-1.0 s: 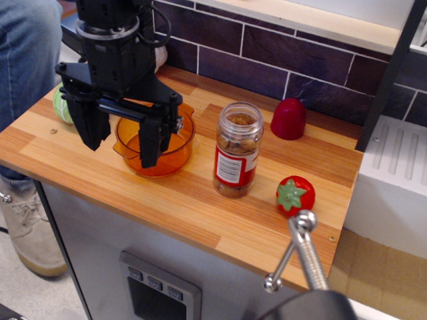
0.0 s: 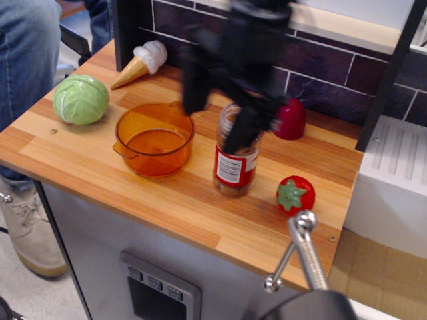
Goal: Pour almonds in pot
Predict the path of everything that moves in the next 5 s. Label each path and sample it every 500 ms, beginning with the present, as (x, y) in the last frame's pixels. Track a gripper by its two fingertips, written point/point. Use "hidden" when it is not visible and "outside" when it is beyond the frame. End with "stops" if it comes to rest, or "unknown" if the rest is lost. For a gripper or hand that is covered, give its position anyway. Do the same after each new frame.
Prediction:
clear almond jar with red label: (237, 151) (237, 151) (237, 151) (236, 151) (233, 152) (223, 150) (206, 152) (208, 143) (225, 109) (226, 104) (228, 104)
red toy strawberry: (296, 196) (296, 196) (296, 196) (296, 196) (296, 196) (297, 198) (304, 207) stops
black robot gripper: (190, 112)/(230, 151) (266, 90)/(275, 131) (286, 108)/(282, 144) (280, 122)/(275, 154) (255, 135)/(245, 167) (236, 130)/(223, 164) (215, 132)/(199, 170) (212, 125)/(199, 158) (219, 97)/(213, 121) (226, 97)/(221, 119) (228, 100)/(226, 121)

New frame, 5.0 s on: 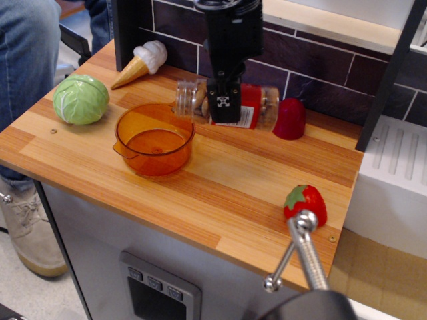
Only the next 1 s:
clear almond jar with red label: (228, 104) (226, 85) (223, 74)
black robot gripper: (228, 100)/(226, 121) (230, 87)/(230, 107) (230, 79)/(232, 97)

